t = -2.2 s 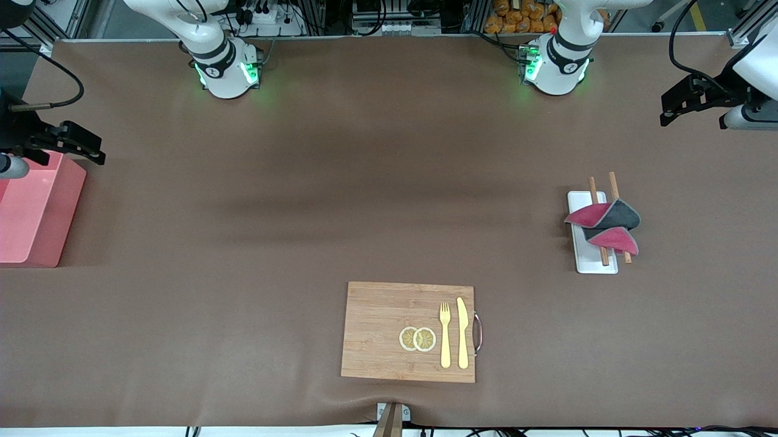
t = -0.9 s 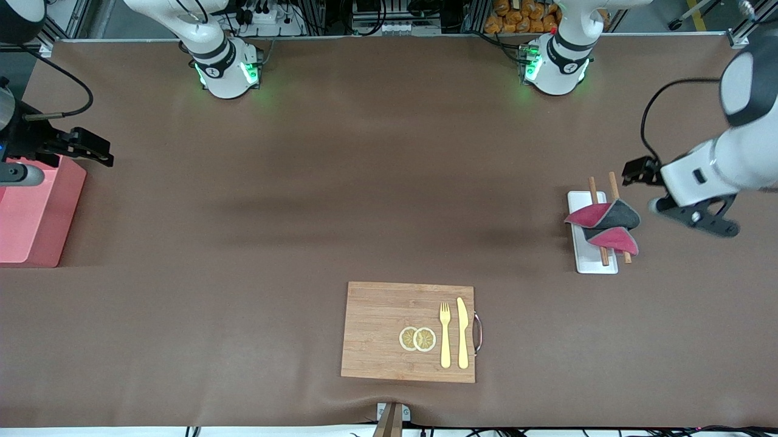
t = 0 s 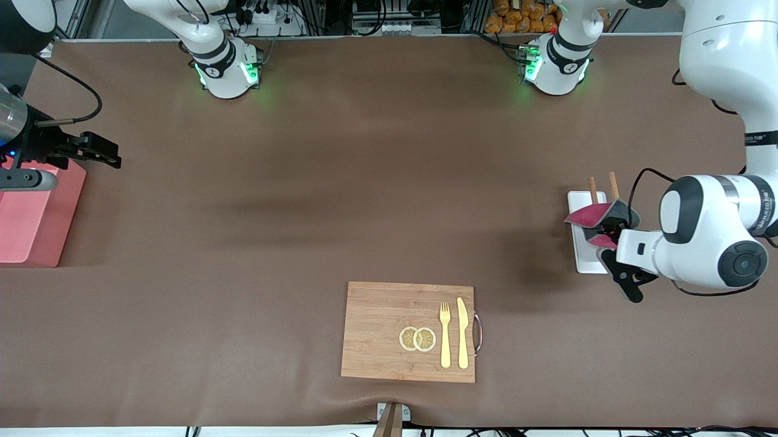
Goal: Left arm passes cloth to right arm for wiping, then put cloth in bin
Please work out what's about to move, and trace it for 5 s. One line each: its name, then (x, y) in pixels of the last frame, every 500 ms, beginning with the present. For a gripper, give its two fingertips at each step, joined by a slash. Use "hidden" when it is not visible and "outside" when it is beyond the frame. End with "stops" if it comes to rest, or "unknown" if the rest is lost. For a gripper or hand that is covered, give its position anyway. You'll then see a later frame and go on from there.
pink and grey cloth: (605, 226) (605, 226) (605, 226) (605, 226) (604, 227) (590, 223) (566, 217) (479, 205) (391, 193) (326, 179) (315, 167)
robot's left gripper: (602, 232)/(623, 262) (596, 232)/(615, 262) (596, 228)/(615, 256) (600, 228)/(612, 242) (606, 236)/(607, 236) (624, 226)/(625, 226) (577, 213)/(578, 214) (488, 188)/(489, 188) (388, 182)/(389, 182) (321, 163)/(322, 163) (300, 156)/(301, 156)
robot's right gripper: (69, 165)/(118, 164) (69, 165)/(118, 163) (69, 164)/(118, 163) (69, 164)/(118, 163) (70, 163)/(118, 162) (70, 162)/(119, 161) (73, 158)/(121, 157) (125, 136)/(163, 148) (212, 126)/(243, 150) (269, 152)/(291, 183) (288, 161)/(305, 195)

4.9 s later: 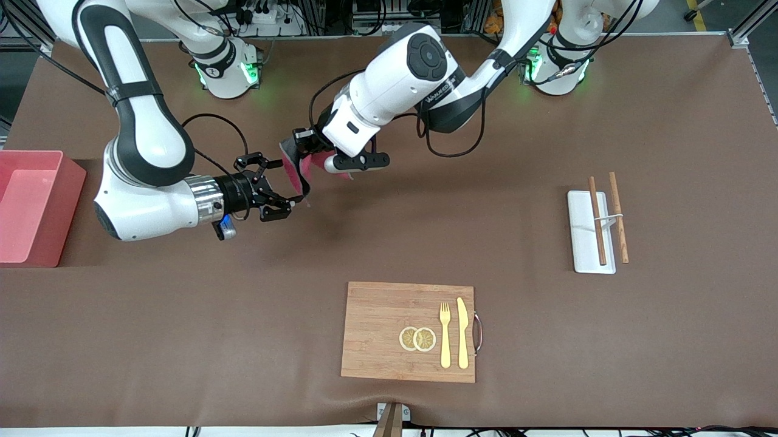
pink and grey cloth: (311, 165) (326, 171) (328, 174) (318, 182) (284, 198) (294, 204) (268, 213) (187, 222) (159, 222) (196, 221) (236, 219)
robot's left gripper: (300, 154)/(301, 154) (302, 159)/(303, 159) (303, 161)/(304, 161) (306, 180)/(331, 180) (395, 236)/(430, 225) (513, 250)/(550, 238) (579, 228)/(621, 220) (630, 185)/(680, 185) (651, 147)/(704, 154) (653, 141)/(707, 148) (664, 136)/(718, 139)
robot's right gripper: (285, 163)/(302, 196) (304, 152)/(321, 182) (320, 162)/(322, 166) (306, 170)/(307, 172) (271, 198)/(272, 199) (287, 206)/(288, 207) (265, 214)/(267, 214) (167, 227)/(169, 227) (107, 224)/(109, 224) (137, 226)/(138, 226) (229, 221)/(231, 221)

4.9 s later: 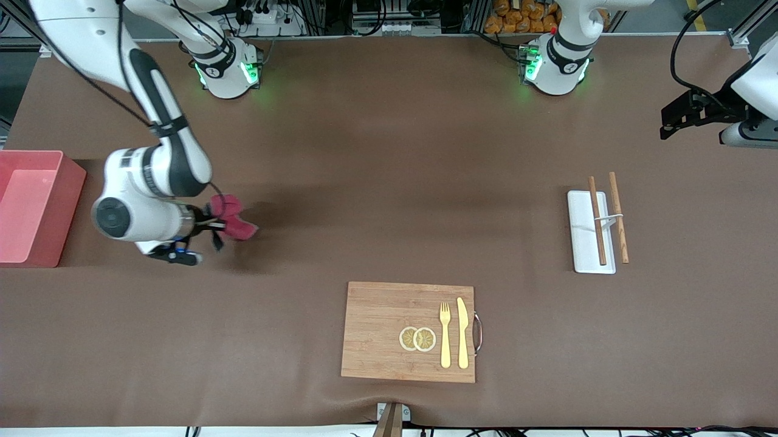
pink and grey cloth: (229, 220) (277, 212) (233, 217) (129, 206) (15, 197) (3, 207) (11, 210) (18, 214) (18, 214) (18, 214) hidden
robot's left gripper: (664, 136)/(718, 139) (642, 143)/(694, 147) (637, 148)/(690, 153) (638, 149)/(691, 154) (649, 151)/(702, 154) stops
robot's right gripper: (218, 222)/(220, 222) (269, 212)/(270, 213) (221, 220)/(223, 221) (119, 213)/(121, 213) outside outside outside outside outside (22, 246)/(56, 223) (110, 232)/(146, 224)

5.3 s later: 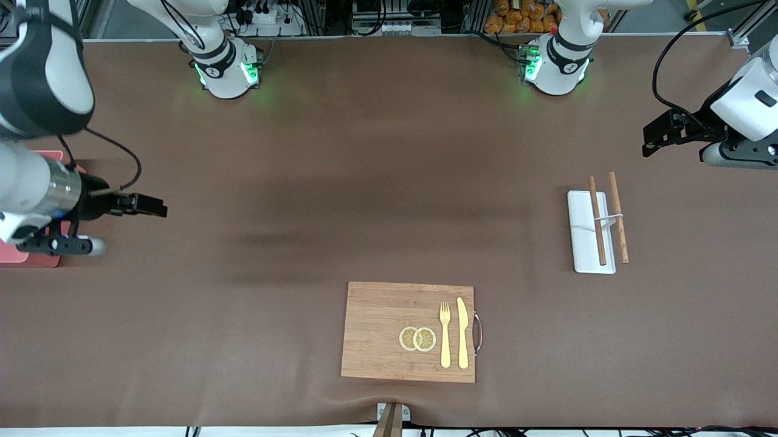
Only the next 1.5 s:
robot's right gripper: (123, 211)/(164, 212) (56, 171)/(104, 175) (38, 169)/(86, 172) (45, 170)/(93, 173)

